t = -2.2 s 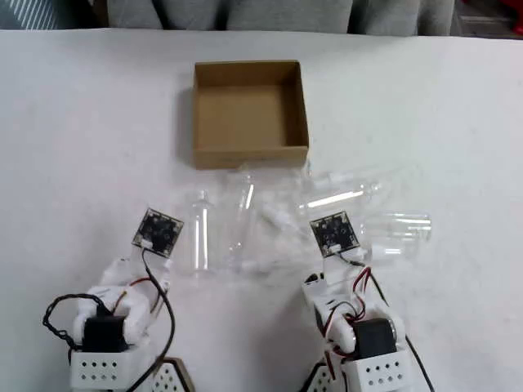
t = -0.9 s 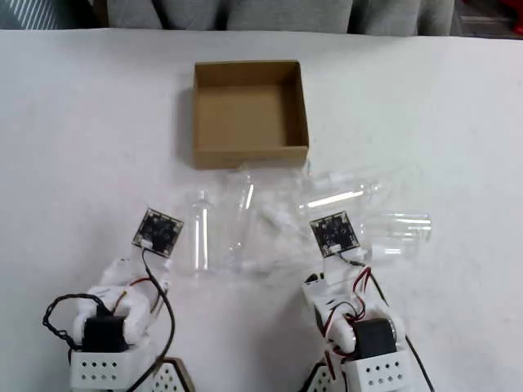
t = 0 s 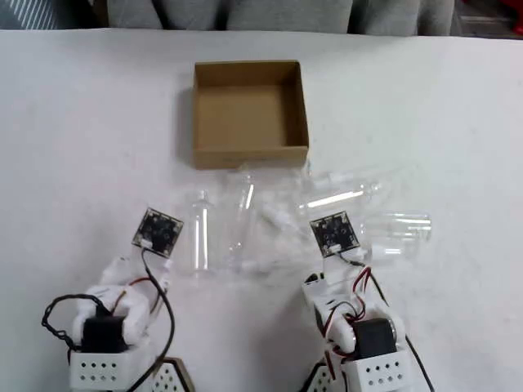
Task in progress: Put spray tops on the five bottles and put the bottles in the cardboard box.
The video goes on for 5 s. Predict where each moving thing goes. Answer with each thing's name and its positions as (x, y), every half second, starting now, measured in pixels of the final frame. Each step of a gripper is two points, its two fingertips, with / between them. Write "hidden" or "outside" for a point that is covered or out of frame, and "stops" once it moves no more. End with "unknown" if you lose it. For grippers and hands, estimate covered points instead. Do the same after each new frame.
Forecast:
clear plastic bottle: (200, 234) (200, 234) (200, 234) (200, 234) (200, 233) (197, 233) (195, 233) (193, 233) (191, 232) (180, 229) (165, 223)
left gripper: (152, 255)/(163, 258) (133, 241)/(146, 244) (112, 224)/(150, 230) (128, 207)/(182, 212) (162, 206)/(213, 211) (164, 212)/(214, 214) (165, 218)/(216, 218) (167, 222)/(215, 220) (169, 220)/(210, 223) (161, 216)/(199, 219) (147, 205)/(187, 208)
right gripper: (311, 276)/(323, 274) (311, 276)/(323, 274) (324, 272)/(334, 271) (327, 271)/(337, 270) (327, 271)/(337, 270) (327, 271)/(337, 270) (327, 271)/(337, 270) (335, 267)/(345, 267) (354, 256)/(364, 257) (355, 247)/(368, 247) (311, 253)/(325, 244)

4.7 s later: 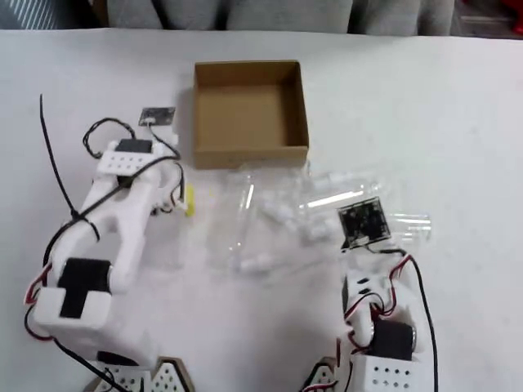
clear plastic bottle: (170, 227) (161, 220) (151, 216) (152, 214) (153, 214) (153, 213) (154, 212) (177, 158) (220, 191) (225, 198) (231, 204)
white spray top: (263, 264) (263, 264) hidden hidden hidden hidden (317, 204) (361, 118) (418, 38) (356, 48) (295, 59)
white spray top: hidden (378, 252) (378, 252) (378, 252) (378, 252) (378, 257) (378, 267) (378, 267) (378, 267) hidden hidden
left gripper: (153, 212)/(190, 215) (144, 201)/(186, 203) (134, 198)/(176, 198) (134, 198)/(175, 198) (134, 198)/(175, 198) (134, 197)/(175, 197) (134, 195)/(175, 195) (157, 135)/(210, 140) (201, 166)/(251, 180) (208, 173)/(255, 190) (215, 180)/(259, 200)
right gripper: (346, 243)/(360, 242) (288, 260)/(302, 246) (261, 278)/(264, 247) (257, 277)/(259, 249) (255, 273)/(257, 253) (274, 247)/(283, 235) (306, 207)/(325, 199) (344, 106)/(373, 103) (395, 10)/(444, 23) (333, 23)/(379, 31) (271, 36)/(314, 39)

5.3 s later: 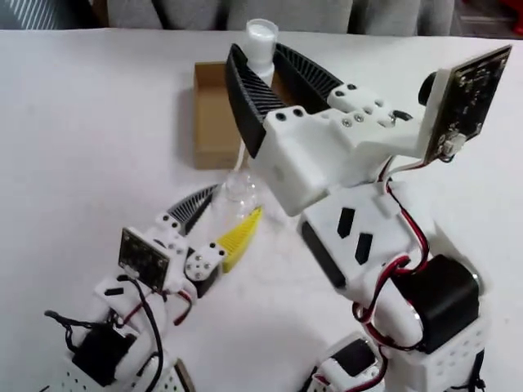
clear plastic bottle: (234, 208) (233, 209) (232, 211) (233, 210) (220, 190) (227, 176) (240, 164) (253, 153) (241, 131) (228, 108) (216, 88)
white spray top: (258, 65) (242, 96) (221, 131) (241, 165) (219, 142) (224, 127) (238, 117) (252, 107) (237, 87) (223, 67) (208, 49)
left gripper: (220, 184)/(261, 206) (219, 185)/(261, 207) (217, 186)/(259, 209) (219, 184)/(261, 207) (202, 164)/(248, 175) (207, 151)/(255, 159) (220, 140)/(268, 149) (233, 130)/(280, 139) (220, 109)/(265, 115) (207, 87)/(250, 91) (194, 68)/(235, 69)
right gripper: (234, 43)/(275, 43) (220, 80)/(257, 77) (200, 122)/(234, 114) (217, 144)/(248, 130) (282, 161)/(297, 158) (283, 175)/(294, 173) (266, 188)/(276, 184) (248, 201)/(258, 195) (251, 200)/(260, 195) (254, 199)/(261, 196) (256, 198)/(262, 196)

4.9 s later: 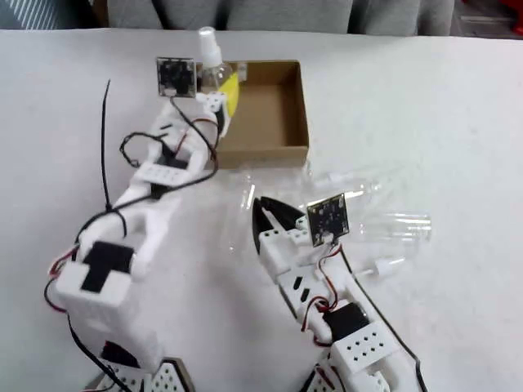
clear plastic bottle: (218, 91) (208, 78) stops
white spray top: (211, 51) (199, 40) (200, 43) (200, 42) (200, 41) (200, 44) (199, 42) (207, 37) (209, 39) stops
left gripper: (196, 70)/(238, 72) (187, 60)/(226, 59) (189, 63)/(226, 60) (189, 61)/(226, 58) (189, 60)/(226, 56) (188, 64)/(225, 61) (187, 63)/(224, 60) (190, 70)/(227, 67) (191, 72)/(229, 69) (188, 77)/(227, 74) (179, 100)/(221, 99)

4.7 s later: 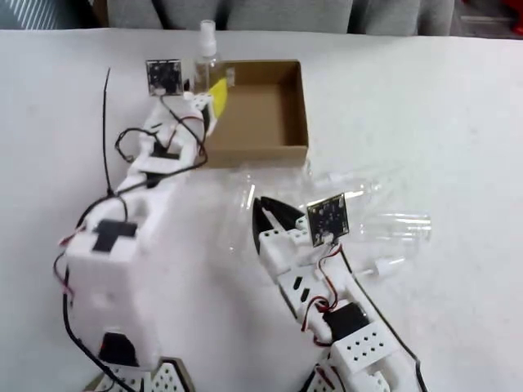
clear plastic bottle: (239, 214) (239, 214) (239, 214) (239, 214) (239, 214) (239, 214) (239, 213) (220, 208) (201, 219) (197, 238) (197, 238)
left gripper: (187, 80)/(226, 78) (173, 113)/(217, 114) (152, 148)/(203, 152) (119, 186)/(178, 191) (153, 204)/(211, 215) (218, 191)/(267, 202) (231, 214)/(270, 227) (198, 224)/(232, 236) (133, 220)/(173, 217) (157, 227)/(205, 232) (145, 229)/(192, 226)
right gripper: (256, 198)/(262, 196) (257, 200)/(264, 198) (269, 202)/(275, 201) (295, 204)/(302, 204) (323, 209)/(330, 210) (332, 214)/(339, 214) stops

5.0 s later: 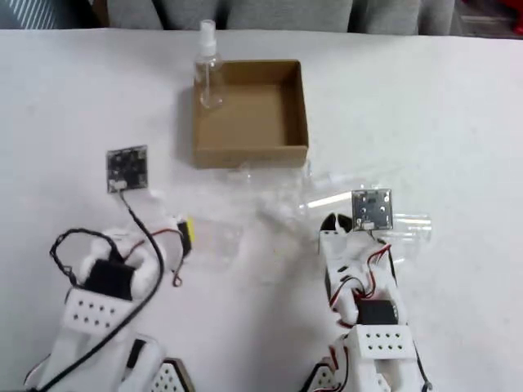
clear plastic bottle: (197, 238) (197, 238) (199, 236) (202, 232) (205, 231) (207, 231) (208, 231) (209, 231) (215, 247) (242, 263) (244, 264)
left gripper: (145, 229)/(192, 226) (147, 234)/(211, 218) (156, 237)/(214, 218) (168, 236)/(212, 218) (165, 233)/(221, 198) (166, 232)/(225, 194) (170, 231)/(227, 196) (174, 231)/(229, 198) (174, 231)/(205, 210) (170, 221)/(189, 212) (190, 239)/(220, 244)

